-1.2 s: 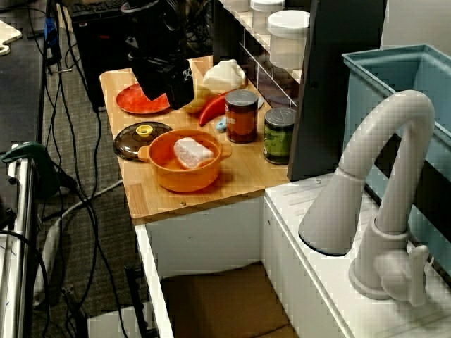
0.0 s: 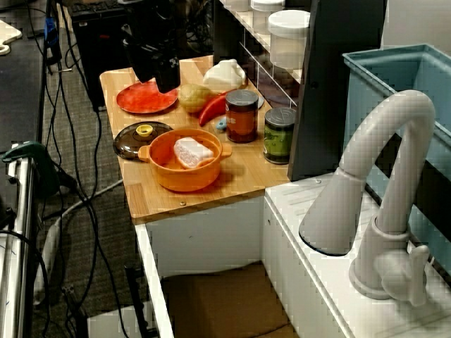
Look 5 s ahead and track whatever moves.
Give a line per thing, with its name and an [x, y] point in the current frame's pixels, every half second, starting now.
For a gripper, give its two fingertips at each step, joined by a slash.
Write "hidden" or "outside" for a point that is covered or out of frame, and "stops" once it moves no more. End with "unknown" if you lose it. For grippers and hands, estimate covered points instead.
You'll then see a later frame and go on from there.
glass pot lid with yellow knob: [144, 141] [144, 141] [144, 141] [144, 141] [144, 141] [144, 141] [144, 141] [144, 141] [145, 141] [148, 138] [155, 128]
black robot gripper: [169, 90]/[144, 80] [162, 96]/[151, 83] [160, 104]/[161, 88] [155, 113]/[164, 96] [149, 124]/[165, 106] [139, 137]/[157, 118] [138, 142]/[155, 124] [140, 142]/[152, 129] [144, 140]/[151, 132] [147, 137]/[154, 129] [154, 126]/[161, 119]

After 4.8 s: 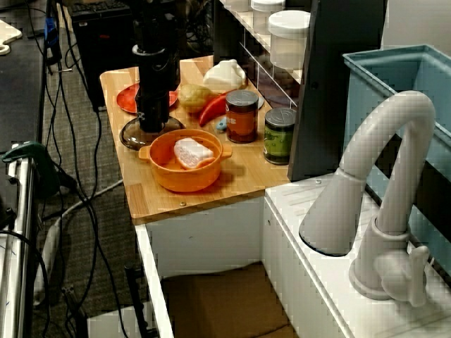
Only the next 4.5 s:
glass pot lid with yellow knob: [152, 133] [160, 121] [164, 111] [167, 104] [174, 103] [179, 113] [184, 123] [182, 133] [184, 137] [188, 140]
black robot gripper: [151, 132]/[158, 125] [159, 118]/[165, 112] [163, 107]/[170, 102] [165, 100]/[172, 95] [171, 99]/[178, 94] [176, 109]/[183, 104] [181, 120]/[188, 114] [178, 130]/[186, 124] [181, 134]/[188, 127] [185, 137]/[192, 131]

